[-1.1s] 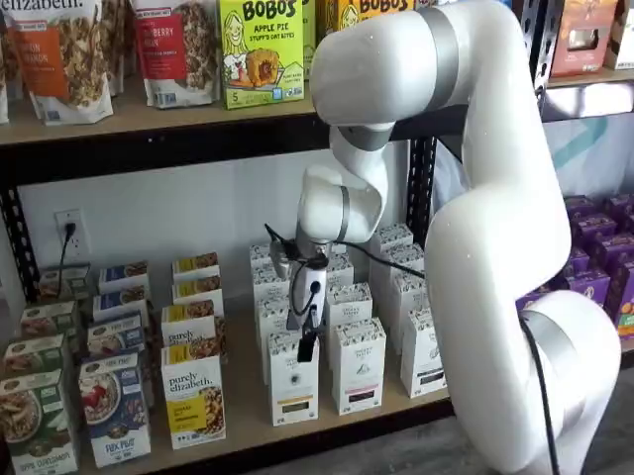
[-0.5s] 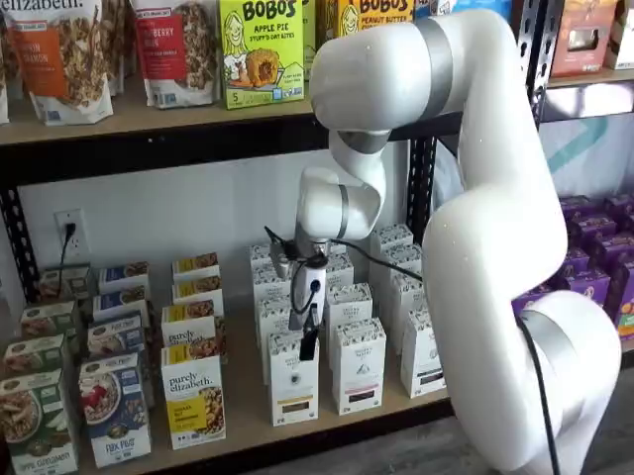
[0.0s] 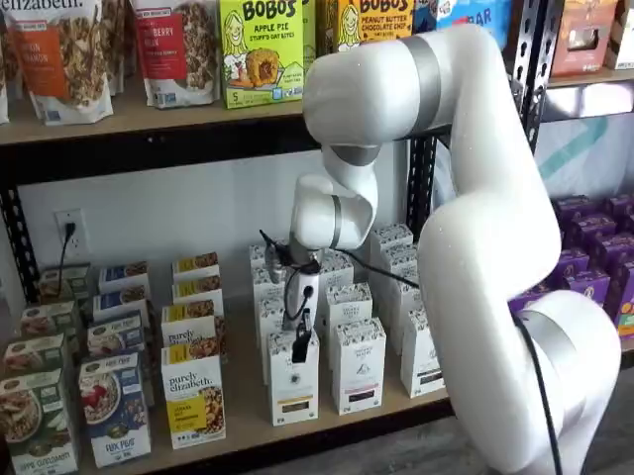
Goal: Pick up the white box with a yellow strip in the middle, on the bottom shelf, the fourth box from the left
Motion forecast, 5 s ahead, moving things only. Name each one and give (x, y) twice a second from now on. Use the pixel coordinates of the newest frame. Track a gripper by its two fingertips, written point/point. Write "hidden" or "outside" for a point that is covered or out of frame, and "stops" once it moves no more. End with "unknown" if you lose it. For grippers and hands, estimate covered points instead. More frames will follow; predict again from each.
white box with yellow strip: (294, 377) (294, 377) (294, 377) (294, 377) (294, 377) (294, 377) (294, 377) (294, 378) (296, 381) (301, 389) (308, 403)
gripper: (300, 358)/(290, 330) (295, 356)/(286, 327) (296, 356)/(288, 327) (299, 357)/(291, 329) (298, 362)/(290, 336) (295, 359)/(289, 339) (296, 360)/(290, 340) (297, 359)/(292, 342) (298, 359)/(294, 345) (304, 367)/(299, 352) (311, 380)/(306, 364)

